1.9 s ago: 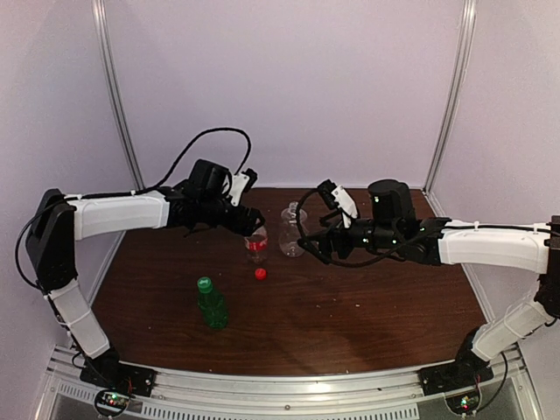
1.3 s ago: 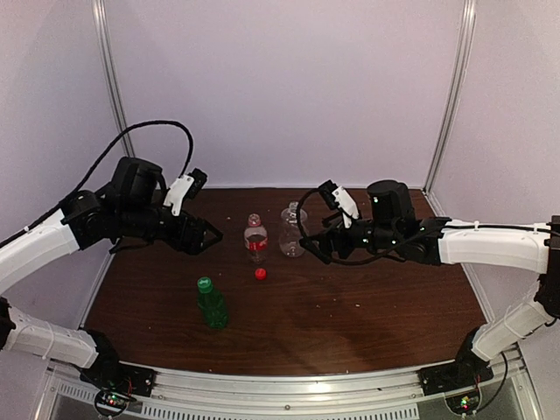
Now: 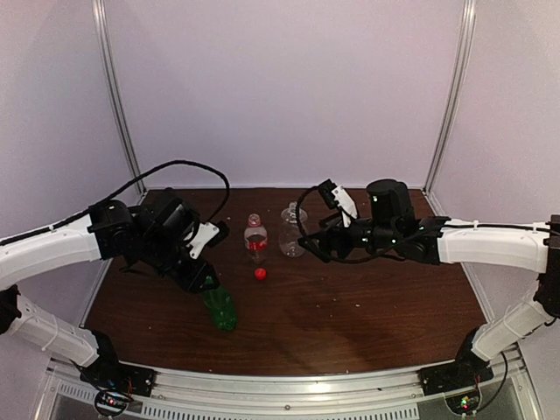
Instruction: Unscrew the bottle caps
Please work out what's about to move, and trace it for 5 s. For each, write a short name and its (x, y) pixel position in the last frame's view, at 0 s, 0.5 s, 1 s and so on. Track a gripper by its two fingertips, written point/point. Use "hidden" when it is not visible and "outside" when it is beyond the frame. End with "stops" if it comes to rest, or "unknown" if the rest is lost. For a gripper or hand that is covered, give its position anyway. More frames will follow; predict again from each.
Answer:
green plastic bottle: (220, 306) (275, 262) (298, 251) (299, 252) (298, 249) (294, 249) (291, 248) (292, 246) (294, 231) (299, 232) (297, 245)
green bottle cap: (209, 282) (255, 234) (276, 221) (279, 219) (280, 214) (281, 210) (281, 207) (280, 205) (284, 192) (288, 193) (283, 210)
robot's left gripper: (209, 278)/(217, 285) (258, 232)/(264, 239) (282, 220)/(287, 226) (283, 220)/(288, 226) (282, 212)/(288, 221) (270, 197)/(273, 212) (284, 199)/(282, 209) (287, 201)/(286, 206) (285, 187)/(293, 189) (284, 186)/(297, 190) (276, 183)/(278, 201)
robot's right gripper: (299, 242)/(320, 225) (301, 257)/(308, 233) (297, 262)/(303, 238) (291, 263)/(296, 240) (290, 259)/(293, 242) (288, 259)/(288, 243) (286, 258)/(283, 244) (285, 257)/(283, 242) (284, 236)/(293, 222) (288, 235)/(298, 222) (290, 260)/(291, 243)

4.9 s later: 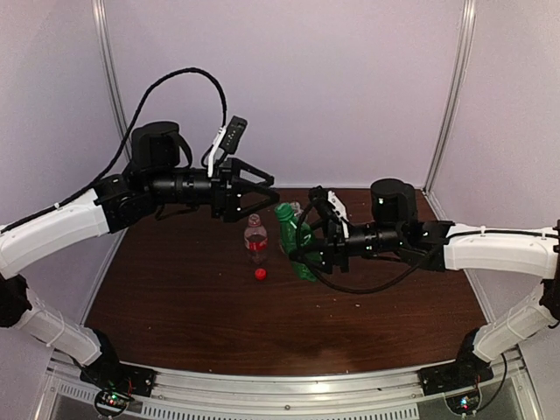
green plastic bottle: (298, 244) (291, 253) (289, 254) (289, 240) (290, 232) (289, 239) (286, 250) (284, 257) (285, 239) (288, 229) (287, 236)
green bottle cap: (283, 210) (277, 214) (277, 212) (276, 201) (276, 195) (274, 202) (271, 213) (270, 217) (270, 201) (272, 194) (271, 204)
robot's left gripper: (273, 182)/(279, 199) (287, 197)/(279, 215) (289, 210)/(285, 219) (287, 193)/(288, 200) (279, 188)/(287, 190) (267, 184)/(283, 191) (276, 193)/(273, 216) (280, 213)/(274, 225) (279, 199)/(280, 206) (275, 186)/(283, 188) (262, 184)/(276, 192)
robot's right gripper: (290, 257)/(293, 241) (288, 269)/(281, 253) (288, 266)/(279, 251) (283, 248)/(283, 233) (280, 237)/(289, 224) (287, 237)/(296, 223) (282, 263)/(280, 246) (282, 271)/(275, 256) (278, 255)/(278, 239) (276, 235)/(287, 220) (277, 246)/(285, 229)

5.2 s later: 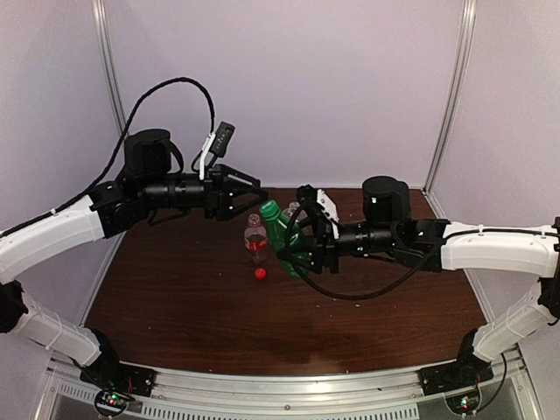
green plastic bottle: (285, 240) (278, 258) (279, 253) (283, 240) (290, 228) (292, 235) (287, 247) (283, 252) (288, 242) (295, 228) (297, 226)
green bottle cap: (270, 209) (262, 221) (265, 212) (270, 198) (277, 189) (278, 198) (275, 208) (272, 210) (277, 202) (285, 190) (286, 189)
robot's left gripper: (260, 185)/(267, 197) (269, 200)/(261, 216) (273, 211)/(267, 223) (274, 195)/(274, 202) (280, 187)/(288, 189) (274, 185)/(288, 196) (270, 186)/(263, 211) (278, 199)/(269, 218) (277, 199)/(274, 207) (282, 177)/(289, 180) (281, 183)/(296, 191)
robot's right gripper: (278, 255)/(282, 237) (276, 272)/(271, 256) (277, 265)/(270, 250) (275, 250)/(274, 235) (280, 232)/(290, 219) (285, 239)/(292, 224) (283, 262)/(278, 246) (281, 265)/(273, 251) (279, 257)/(274, 242) (282, 228)/(291, 214) (287, 230)/(297, 216)

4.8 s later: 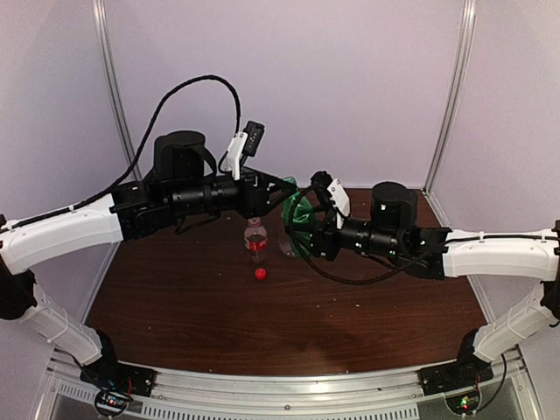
green plastic bottle: (298, 220) (296, 232) (286, 248) (283, 250) (287, 234) (292, 226) (299, 220) (309, 215) (325, 208) (330, 209) (327, 212)
green bottle cap: (289, 184) (284, 195) (272, 209) (272, 209) (277, 192) (278, 186) (274, 183) (265, 181) (247, 204) (231, 259) (232, 285)
robot's left gripper: (283, 183)/(295, 189) (270, 182)/(280, 195) (278, 192)/(268, 215) (277, 202)/(270, 215) (278, 188)/(277, 195) (277, 180)/(284, 181) (276, 180)/(283, 180) (270, 178)/(278, 178) (244, 194)/(253, 197) (229, 256)/(237, 260) (229, 282)/(237, 285)
robot's right gripper: (286, 230)/(297, 216) (285, 239)/(292, 223) (278, 264)/(276, 246) (281, 263)/(275, 247) (279, 246)/(280, 230) (281, 230)/(291, 217) (287, 228)/(300, 215) (295, 222)/(309, 210) (311, 215)/(325, 204) (317, 215)/(330, 205) (313, 220)/(326, 209)

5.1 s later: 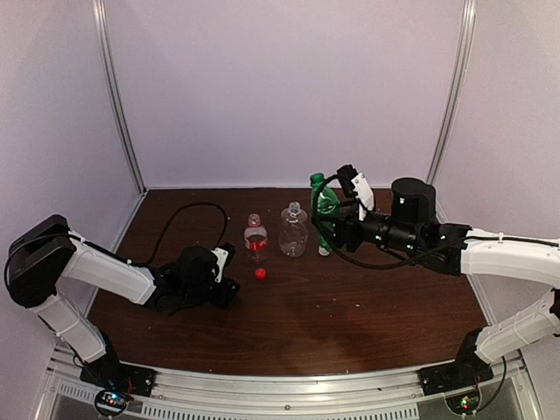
green plastic bottle: (326, 213) (325, 214) (318, 222) (299, 241) (289, 250) (286, 255) (262, 256) (224, 248) (220, 249) (219, 253) (220, 255)
robot's left gripper: (229, 283)/(237, 286) (224, 282)/(241, 288) (227, 251)/(250, 261) (252, 208)/(264, 223) (282, 217)/(286, 225) (283, 222)/(286, 227) (265, 220)/(271, 225) (221, 216)/(230, 220) (211, 222)/(221, 225) (214, 229)/(224, 231) (211, 230)/(228, 233)
robot's right gripper: (313, 220)/(326, 210) (312, 221)/(325, 211) (307, 229)/(318, 217) (288, 257)/(293, 242) (279, 264)/(282, 247) (279, 267)/(284, 248) (277, 268)/(288, 236) (278, 260)/(295, 230) (281, 252)/(302, 226) (283, 251)/(305, 225) (283, 250)/(306, 225)

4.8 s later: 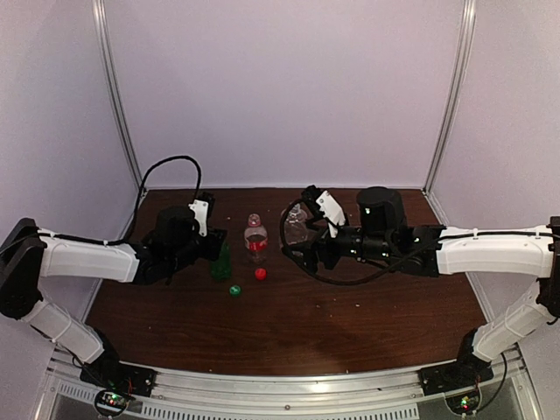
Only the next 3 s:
robot's left gripper: (214, 230)/(224, 232) (207, 228)/(229, 233) (191, 212)/(222, 217) (180, 203)/(213, 209) (170, 197)/(204, 203) (159, 195)/(190, 194) (152, 185)/(184, 184)
robot's right gripper: (283, 251)/(306, 225) (285, 250)/(309, 225) (301, 236)/(329, 219) (306, 223)/(336, 209) (317, 204)/(348, 196) (326, 191)/(357, 185) (329, 180)/(358, 174)

